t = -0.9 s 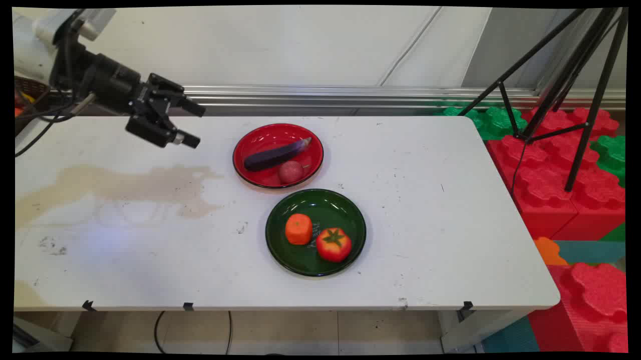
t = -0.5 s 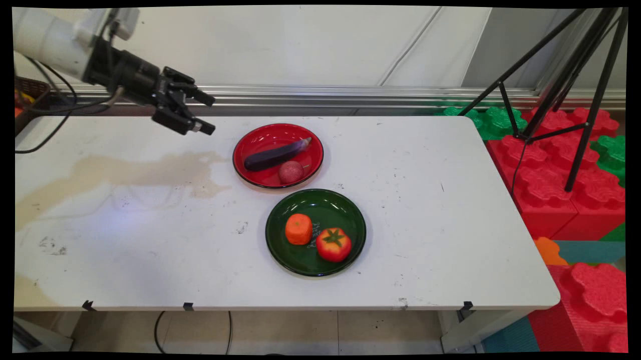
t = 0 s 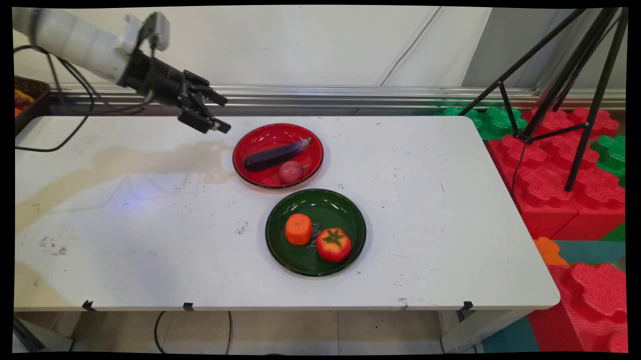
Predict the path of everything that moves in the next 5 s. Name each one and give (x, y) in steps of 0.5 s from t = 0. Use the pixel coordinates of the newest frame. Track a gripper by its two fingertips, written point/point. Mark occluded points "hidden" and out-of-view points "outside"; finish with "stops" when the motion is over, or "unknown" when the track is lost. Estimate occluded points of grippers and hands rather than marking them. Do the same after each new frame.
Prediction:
purple eggplant: (275, 155) (275, 155) (275, 155) (275, 155) (278, 155) (278, 155) (276, 143) (261, 136) (244, 131) (228, 145) (212, 175)
black robot gripper: (229, 128)/(225, 102) (245, 140)/(241, 114) (250, 154)/(249, 129) (253, 167)/(256, 145) (257, 165)/(258, 150) (258, 164)/(259, 150) (256, 153)/(255, 139) (239, 147)/(239, 133) (220, 142)/(222, 128) (202, 155)/(205, 141) (184, 183)/(189, 168)

